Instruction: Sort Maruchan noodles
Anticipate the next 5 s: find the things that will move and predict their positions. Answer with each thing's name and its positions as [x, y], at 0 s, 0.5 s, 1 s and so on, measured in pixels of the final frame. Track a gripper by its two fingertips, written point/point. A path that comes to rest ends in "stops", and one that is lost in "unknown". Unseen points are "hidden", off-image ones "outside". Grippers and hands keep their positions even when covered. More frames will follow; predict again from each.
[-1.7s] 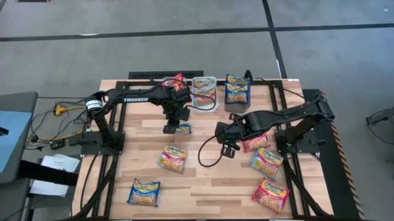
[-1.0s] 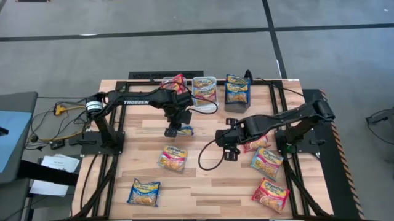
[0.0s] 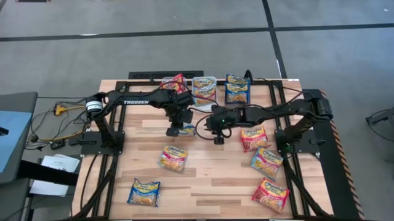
dark blue noodle packet: [185, 130] [188, 131] [190, 131] [191, 132] [190, 132] [193, 131] [199, 126] [212, 113] [231, 99] [238, 94] [235, 93]
robot's left gripper: [183, 129]/[183, 129] [186, 128]/[186, 128] [190, 129]/[190, 129] [191, 128]/[191, 128] [191, 128]/[191, 128] [192, 125]/[192, 125] [186, 120]/[186, 120] [177, 113]/[177, 113] [164, 109]/[164, 109] [159, 115]/[159, 115] [161, 117]/[161, 117]
robot's right gripper: [204, 130]/[204, 125] [200, 127]/[200, 122] [200, 129]/[200, 121] [199, 135]/[199, 126] [196, 132]/[196, 129] [198, 132]/[198, 132] [205, 126]/[205, 126] [217, 113]/[217, 113] [236, 98]/[236, 98] [245, 93]/[245, 93] [240, 93]/[240, 93]

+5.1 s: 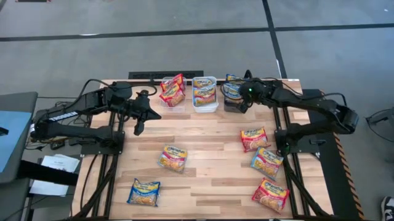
dark blue noodle packet: [235, 93] [233, 93] [236, 95] [239, 95] [239, 96] [239, 97] stops
robot's left gripper: [161, 117]/[161, 117] [161, 117]/[161, 117] [161, 117]/[161, 117] [161, 117]/[161, 117] [161, 117]/[161, 117] [161, 117]/[161, 117] [161, 117]/[161, 117] [160, 120]/[160, 120] [160, 129]/[160, 129] stops
robot's right gripper: [240, 93]/[240, 93] [242, 96]/[244, 94] [247, 98]/[251, 93] [253, 95]/[258, 90] [239, 107]/[242, 102] [238, 101]/[242, 97] [239, 99]/[243, 96] [242, 106]/[246, 103] [249, 129]/[252, 125] [262, 147]/[266, 143] [270, 164]/[275, 158]

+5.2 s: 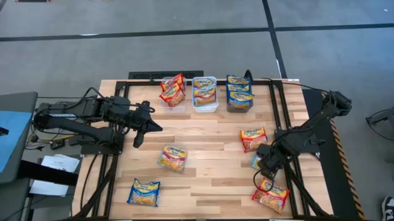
light blue noodle packet: [267, 163] [267, 163] [263, 160] [260, 158] [254, 153] [237, 130] [224, 105] [212, 93] [205, 96] [205, 99] [205, 100]
robot's left gripper: [162, 129]/[162, 129] [162, 129]/[162, 129] [162, 129]/[162, 129] [162, 129]/[162, 129] [163, 127]/[163, 127] [162, 109]/[162, 109] [159, 101]/[159, 101] stops
robot's right gripper: [270, 169]/[274, 161] [267, 169]/[271, 162] [268, 166]/[269, 165] [266, 164]/[266, 164] [255, 157]/[255, 157] [237, 134]/[237, 134] [226, 109]/[226, 109] [218, 94]/[218, 94] [207, 93]/[207, 93] [209, 96]/[209, 96] [208, 101]/[208, 98]

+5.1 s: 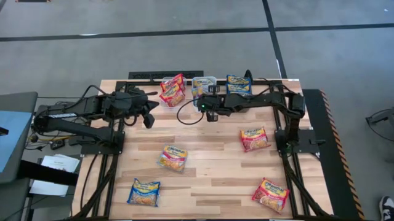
robot's left gripper: [159, 103]/[159, 103] [159, 103]/[159, 103] [159, 103]/[159, 103] [159, 103]/[159, 103] [159, 103]/[159, 103] [159, 103]/[159, 103] [159, 112]/[159, 112] [154, 125]/[154, 125] [152, 132]/[152, 132] stops
robot's right gripper: [208, 102]/[208, 98] [212, 102]/[213, 96] [203, 106]/[205, 100] [204, 103]/[207, 98] [201, 100]/[204, 95] [202, 102]/[205, 97] [213, 113]/[215, 107] [232, 133]/[233, 127] [254, 153]/[256, 147] [274, 174]/[277, 167] [280, 192]/[283, 183]

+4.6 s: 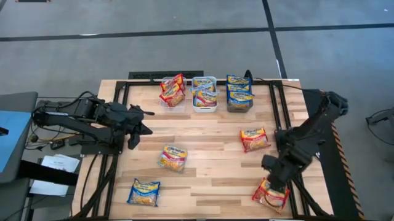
red noodle packet: [271, 195] [271, 195] [271, 195] [271, 195] [267, 194] [261, 193] [236, 176] [217, 145] [208, 125] [205, 120] [205, 116]
robot's left gripper: [152, 132]/[152, 132] [152, 132]/[152, 132] [152, 132]/[152, 132] [152, 132]/[152, 132] [152, 132]/[152, 132] [155, 133]/[155, 134] [155, 119]/[158, 125] [162, 107]/[166, 110] [173, 108]/[177, 111] [188, 110]/[192, 113] [195, 109]/[198, 111]
robot's right gripper: [276, 180]/[278, 172] [279, 196]/[283, 187] [274, 201]/[277, 192] [270, 199]/[273, 192] [271, 196]/[271, 196] [265, 194]/[265, 194] [245, 183]/[245, 183] [219, 146]/[219, 146] [212, 127]/[212, 127] [208, 121]/[208, 121] [209, 115]/[209, 115]

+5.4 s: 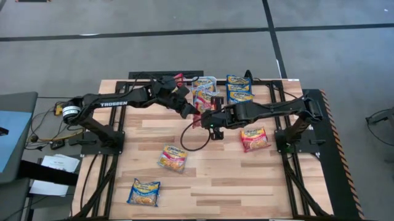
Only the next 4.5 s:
red noodle packet: [204, 115] [204, 117] [201, 114] [201, 113] [198, 110] [186, 101] [175, 93] stops
robot's left gripper: [198, 110]/[200, 113] [196, 113]/[198, 116] [197, 112]/[199, 116] [198, 113]/[198, 114] [194, 109]/[194, 110] [182, 97]/[182, 97] [170, 94]/[170, 94] stops
robot's right gripper: [208, 115]/[208, 115] [208, 116]/[208, 116] [204, 114]/[204, 114] [204, 114]/[204, 114] [205, 115]/[205, 110] [211, 110]/[212, 104] [215, 111]/[216, 104] [214, 114]/[216, 108] stops

